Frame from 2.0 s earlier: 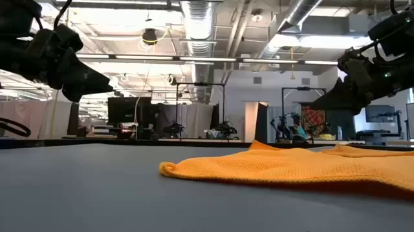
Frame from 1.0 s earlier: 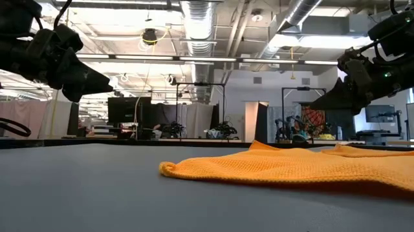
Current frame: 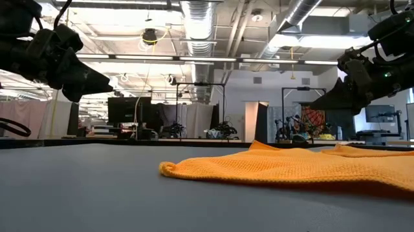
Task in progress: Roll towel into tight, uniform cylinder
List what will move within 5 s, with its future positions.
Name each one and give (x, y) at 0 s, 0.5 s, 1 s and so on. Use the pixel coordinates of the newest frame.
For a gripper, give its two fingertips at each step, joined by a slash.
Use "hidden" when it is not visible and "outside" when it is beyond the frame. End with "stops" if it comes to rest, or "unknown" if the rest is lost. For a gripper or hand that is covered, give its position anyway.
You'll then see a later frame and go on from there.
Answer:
left gripper: (109, 80)/(113, 90) (109, 80)/(113, 90) (109, 80)/(113, 90) (110, 79)/(113, 90) (110, 78)/(113, 90) (119, 79)/(121, 91) (128, 81)/(130, 91) (136, 82)/(138, 92) (136, 84)/(138, 93) (133, 90)/(135, 100) (132, 86)/(135, 97)
right gripper: (310, 108)/(310, 105) (310, 108)/(310, 105) (310, 108)/(310, 105) (310, 108)/(310, 105) (310, 108)/(310, 105) (310, 116)/(309, 113) (311, 124)/(307, 121) (311, 132)/(306, 129) (333, 139)/(320, 138) (331, 150)/(321, 149) (321, 130)/(318, 130)

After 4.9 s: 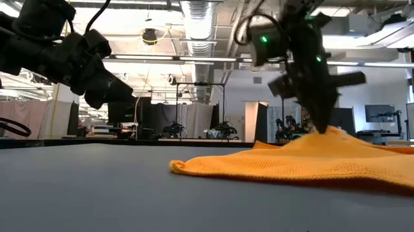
orange towel: (309, 162) (309, 157) (309, 157) (307, 155) (268, 154) (229, 153) (224, 152) stops
left gripper: (133, 90)/(135, 100) (131, 70)/(138, 84) (192, 136)/(197, 133) (182, 159)/(190, 155) (149, 153)/(155, 151) (115, 148)/(121, 146) (114, 146)/(120, 144) (118, 129)/(123, 126) (114, 97)/(124, 92) (122, 119)/(138, 116) (133, 142)/(143, 138)
right gripper: (323, 133)/(320, 133) (314, 118)/(310, 117) (312, 119)/(309, 118) (316, 118)/(313, 117) (317, 130)/(314, 130) (318, 142)/(314, 142) (314, 142)/(310, 141) (311, 142)/(308, 141) (310, 144)/(307, 143) (315, 146)/(311, 145) (323, 147)/(320, 146)

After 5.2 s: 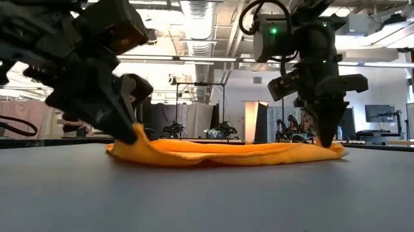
orange towel: (224, 151) (203, 117) (182, 82) (192, 99) (198, 114) (198, 127) (196, 135) (194, 143) (195, 147) (198, 147) (198, 149)
left gripper: (132, 143)/(137, 138) (122, 76)/(127, 72) (113, 10)/(116, 6) (108, 40)/(114, 22) (99, 67)/(106, 47) (82, 89)/(89, 82) (91, 102)/(97, 97) (100, 115)/(105, 111) (110, 122)/(114, 118) (117, 124)/(121, 120) (121, 131)/(125, 127)
right gripper: (327, 148)/(324, 147) (300, 91)/(297, 89) (273, 35)/(269, 32) (283, 46)/(279, 42) (292, 66)/(289, 63) (302, 102)/(298, 97) (298, 117)/(294, 113) (294, 133)/(290, 130) (298, 141)/(293, 138) (304, 139)/(299, 136) (302, 139)/(298, 136)

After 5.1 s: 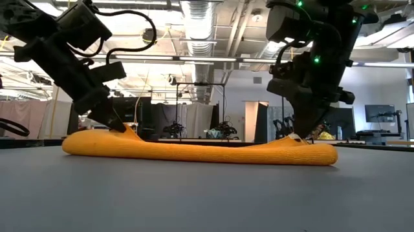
orange towel: (199, 149) (201, 148) (191, 150) (191, 150) (191, 150) (193, 151) (199, 153) (212, 156) (217, 158) (219, 159) (229, 162)
left gripper: (122, 132)/(126, 129) (123, 134)/(127, 131) (116, 139)/(120, 134) (117, 135)/(122, 131) (124, 111)/(129, 106) (117, 117)/(126, 113) (106, 144)/(118, 142) (130, 138)/(139, 135) (154, 115)/(160, 112) (127, 144)/(136, 142) (141, 143)/(153, 140)
right gripper: (302, 139)/(298, 136) (313, 141)/(309, 139) (305, 144)/(301, 142) (285, 118)/(279, 116) (270, 112)/(263, 111) (272, 129)/(266, 127) (286, 147)/(280, 145) (295, 144)/(289, 141) (271, 129)/(266, 123) (239, 147)/(233, 144) (237, 151)/(232, 147)

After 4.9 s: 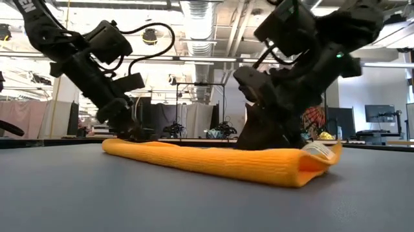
orange towel: (228, 162) (236, 164) (244, 167) (251, 167) (250, 165) (253, 163) (253, 162) (252, 161) (252, 161) (244, 159) (235, 157)
left gripper: (138, 142)/(150, 140) (153, 145)/(164, 143) (168, 148)/(178, 146) (185, 141)/(191, 139) (165, 140)/(171, 137) (165, 146)/(172, 142) (180, 122)/(185, 118) (179, 119)/(184, 115) (178, 134)/(184, 130) (185, 144)/(191, 141) (198, 140)/(204, 136)
right gripper: (241, 152)/(235, 148) (224, 148)/(219, 144) (207, 143)/(202, 140) (204, 146)/(200, 143) (209, 149)/(204, 145) (226, 148)/(221, 145) (237, 123)/(233, 120) (241, 119)/(237, 116) (252, 139)/(247, 134) (260, 150)/(256, 145) (258, 150)/(253, 145)

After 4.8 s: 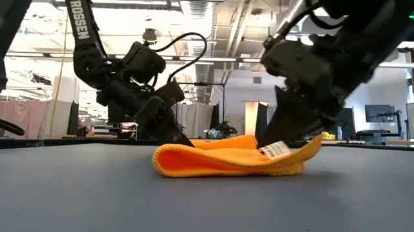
orange towel: (235, 157) (234, 157) (234, 157) (234, 158) (234, 158) (224, 159) (213, 160) (207, 161) stops
left gripper: (189, 150)/(195, 147) (212, 126)/(219, 120) (230, 141)/(237, 138) (233, 144)/(240, 140) (234, 144)/(241, 140) (234, 127)/(240, 124) (235, 111)/(240, 107) (206, 89)/(216, 81) (148, 73)/(164, 58) (121, 83)/(147, 80) (110, 91)/(148, 101)
right gripper: (261, 151)/(256, 147) (254, 148)/(248, 142) (258, 150)/(254, 146) (267, 151)/(261, 146) (264, 126)/(259, 121) (256, 119)/(251, 113) (248, 111)/(243, 106) (257, 101)/(252, 95) (286, 94)/(280, 87) (308, 93)/(302, 85) (322, 89)/(314, 80)

